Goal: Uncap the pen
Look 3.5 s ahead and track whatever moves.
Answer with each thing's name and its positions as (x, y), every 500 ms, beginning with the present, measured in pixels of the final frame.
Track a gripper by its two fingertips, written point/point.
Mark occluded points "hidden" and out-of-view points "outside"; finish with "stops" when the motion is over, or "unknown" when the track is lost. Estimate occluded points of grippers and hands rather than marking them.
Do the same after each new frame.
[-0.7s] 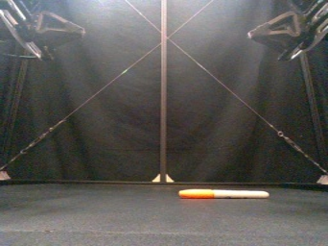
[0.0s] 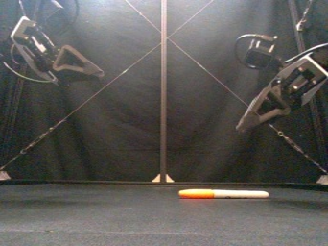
white pen with orange cap: (223, 194) (223, 194) (213, 182) (199, 167) (183, 143) (164, 107) (163, 101) (163, 97)
robot's left gripper: (89, 68)/(89, 67) (99, 90)/(95, 85) (106, 94)/(94, 80) (112, 95)/(102, 82) (127, 95)/(123, 80) (128, 93)/(128, 76) (128, 94)/(130, 76) (128, 92)/(130, 81)
robot's right gripper: (239, 116)/(239, 116) (240, 150)/(230, 154) (248, 175)/(239, 176) (246, 181)/(242, 182) (207, 131)/(205, 133) (191, 103)/(190, 106) (189, 96)/(188, 99) (189, 95)/(187, 98)

